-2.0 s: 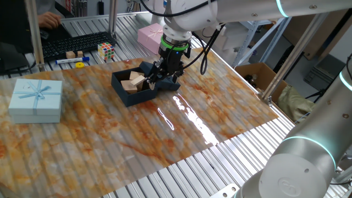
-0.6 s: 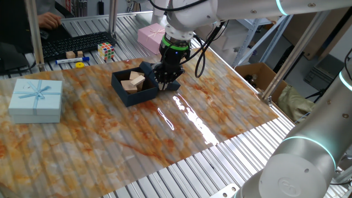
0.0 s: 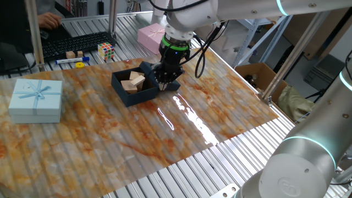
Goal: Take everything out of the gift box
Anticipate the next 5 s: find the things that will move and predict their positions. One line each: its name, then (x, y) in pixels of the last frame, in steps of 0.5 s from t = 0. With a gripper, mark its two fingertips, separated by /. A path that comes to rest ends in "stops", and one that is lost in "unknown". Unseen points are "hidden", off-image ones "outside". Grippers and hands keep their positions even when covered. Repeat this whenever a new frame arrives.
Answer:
gripper: (161, 89)/(161, 89) (159, 90)/(159, 90) (154, 87)/(154, 87) (149, 82)/(149, 82) (144, 79)/(144, 79) (140, 79)/(140, 79) stops

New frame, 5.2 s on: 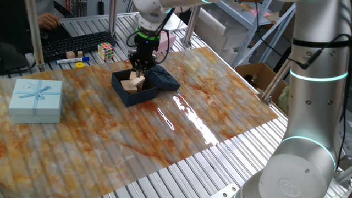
gripper: (138, 77)/(138, 77) (138, 77)/(138, 77) (138, 77)/(138, 77) (134, 75)/(143, 78) (134, 75)/(142, 79) (134, 77)/(142, 81) (134, 78)/(142, 82) (134, 79)/(142, 83) (136, 80)/(140, 83) (135, 81)/(139, 83) (133, 82)/(138, 84)

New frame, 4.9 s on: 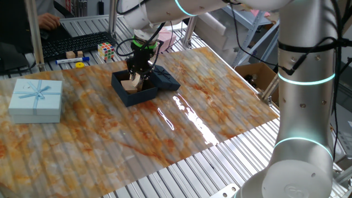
narrow wooden block: (137, 82) (135, 82) (129, 87) (124, 92) (125, 92) (125, 92) (121, 95) (116, 97) (110, 99) (103, 103) (97, 106)
gripper: (134, 81)/(139, 83) (131, 84)/(136, 85) (124, 91)/(129, 92) (120, 93)/(126, 94) (121, 94)/(126, 94) (121, 94)/(126, 93) (121, 94)/(126, 93) (118, 95)/(123, 95) (102, 100)/(108, 100) (94, 105)/(99, 105) (95, 108)/(100, 107)

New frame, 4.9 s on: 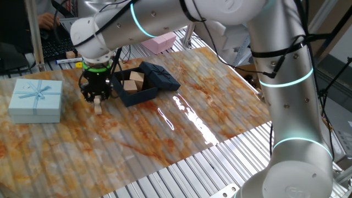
gripper: (95, 107)/(100, 107) (95, 108)/(100, 107) (91, 108)/(105, 107) (88, 105)/(113, 105) (95, 104)/(115, 104) (97, 97)/(117, 98) (103, 91)/(124, 92) (105, 83)/(129, 85) (109, 85)/(129, 84) (113, 84)/(132, 83) (118, 84)/(136, 83)

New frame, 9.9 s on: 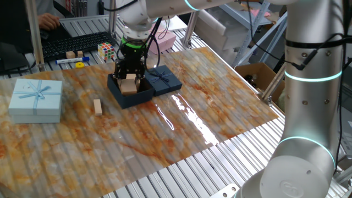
large wooden cube: (128, 87) (127, 87) (126, 87) (125, 87) (125, 87) (125, 87) (125, 87) (125, 85) (125, 81) (124, 78) (120, 82)
gripper: (120, 85)/(133, 85) (119, 85)/(132, 85) (118, 85)/(131, 84) (117, 84)/(130, 84) (117, 85)/(130, 84) (117, 84)/(130, 84) (117, 84)/(130, 84) (117, 79)/(130, 79) (118, 76)/(131, 76) (117, 73)/(130, 73) (111, 75)/(125, 76)

